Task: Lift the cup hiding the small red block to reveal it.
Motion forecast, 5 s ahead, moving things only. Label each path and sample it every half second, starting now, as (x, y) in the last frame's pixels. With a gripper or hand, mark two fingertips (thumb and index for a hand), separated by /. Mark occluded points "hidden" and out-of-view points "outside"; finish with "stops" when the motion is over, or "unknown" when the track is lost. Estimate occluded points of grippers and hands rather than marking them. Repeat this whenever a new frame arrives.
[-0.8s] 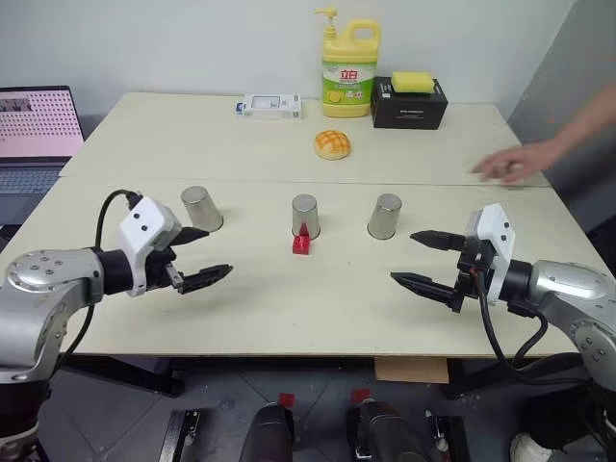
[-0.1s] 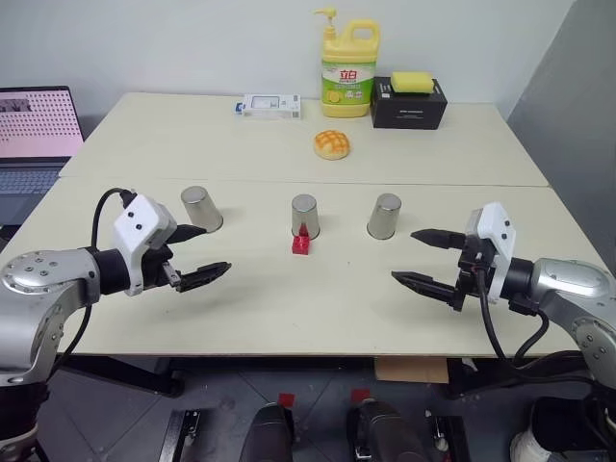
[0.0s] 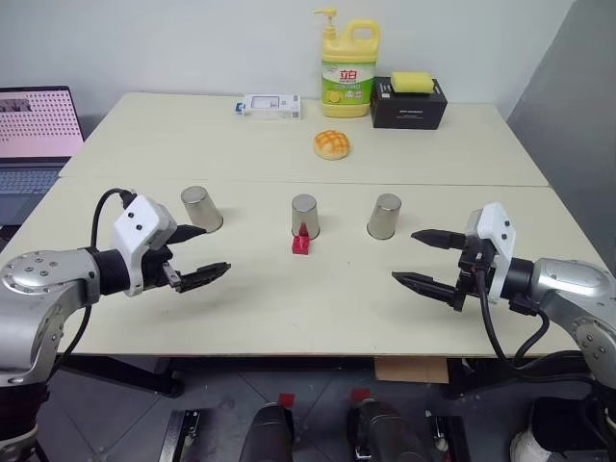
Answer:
steel cup: (305, 217) (305, 217) (305, 217) (303, 203) (261, 193) (219, 202) (205, 210) (206, 210) (208, 210) (180, 212) (152, 217)
steel cup: (202, 209) (202, 209) (202, 209) (202, 209) (239, 211) (278, 212) (292, 212) stops
small red block: (300, 245) (300, 245) (300, 245) (300, 245) hidden hidden hidden hidden hidden hidden (215, 218)
left gripper: (206, 230)/(231, 265) (207, 235)/(231, 269) (208, 232)/(233, 266) (210, 229)/(235, 263) (213, 230)/(238, 264) (205, 227)/(232, 256) (185, 213)/(216, 234) (184, 203)/(216, 217) (197, 197)/(229, 208) (166, 200)/(199, 208) (136, 203)/(170, 211)
right gripper: (411, 235)/(392, 273) (412, 238)/(393, 277) (413, 239)/(395, 279) (411, 241)/(393, 282) (412, 243)/(394, 286) (401, 241)/(384, 283) (372, 234)/(358, 277) (357, 231)/(344, 277) (353, 234)/(342, 281) stops
human hand on the left: outside outside (445, 180)/(432, 177) (335, 196)/(315, 196) (267, 196)/(247, 194) (317, 174)/(301, 165) outside outside outside outside outside
human hand on the right: outside outside outside (563, 48)/(544, 69) (365, 153)/(342, 161) (390, 126)/(373, 113) outside outside outside outside outside

